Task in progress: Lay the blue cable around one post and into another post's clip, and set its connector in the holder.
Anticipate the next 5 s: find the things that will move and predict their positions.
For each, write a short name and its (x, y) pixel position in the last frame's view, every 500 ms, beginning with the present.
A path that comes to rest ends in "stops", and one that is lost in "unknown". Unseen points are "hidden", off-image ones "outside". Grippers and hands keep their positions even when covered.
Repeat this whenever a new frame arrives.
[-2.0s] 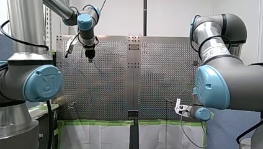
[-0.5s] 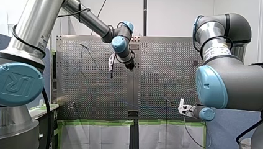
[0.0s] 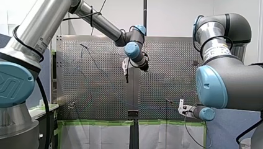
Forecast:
robot's left gripper: (146, 67) (153, 84) (147, 98) (147, 104) (146, 112) (144, 121) (148, 117) (146, 112) (143, 110) (142, 108) (141, 107)

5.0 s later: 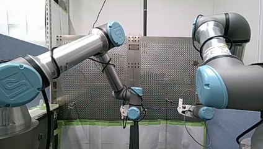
blue cable: (117, 95) (117, 95) (117, 95) (117, 95) (117, 95) (117, 95) (117, 95) (117, 95) (117, 95) (119, 94) (122, 94)
robot's left gripper: (141, 107) (141, 107) (141, 108) (142, 108) (144, 108) (144, 108) (144, 108) (144, 108) (145, 108) (150, 106) (154, 109)
robot's right gripper: (185, 110) (186, 110) (186, 110) (186, 110) (187, 110) (187, 110) (188, 110) (188, 110) (188, 110) (193, 106) (199, 105)

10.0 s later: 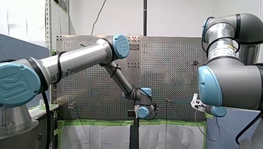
robot's left gripper: (155, 107) (154, 106) (154, 106) (154, 105) (154, 103) (154, 103) (155, 105) (154, 106) (155, 102) (160, 110) (163, 103)

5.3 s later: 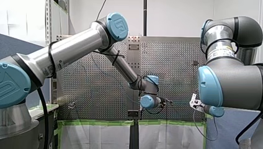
robot's left gripper: (163, 103) (162, 103) (159, 103) (158, 103) (158, 104) (155, 97) (151, 88) (148, 80) (139, 77) (133, 74) (127, 70)

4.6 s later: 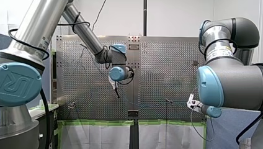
blue cable: (122, 93) (122, 93) (122, 93) (122, 94) (122, 94) (122, 94) (127, 90) (132, 86) (128, 89) (129, 87) (132, 85)
robot's left gripper: (132, 73) (125, 69) (122, 73) (117, 89) (112, 93) (112, 90) stops
robot's right gripper: (194, 105) (194, 106) (193, 106) (193, 106) (193, 106) (193, 106) (201, 107) (206, 100) (192, 89) (183, 80) (188, 70)

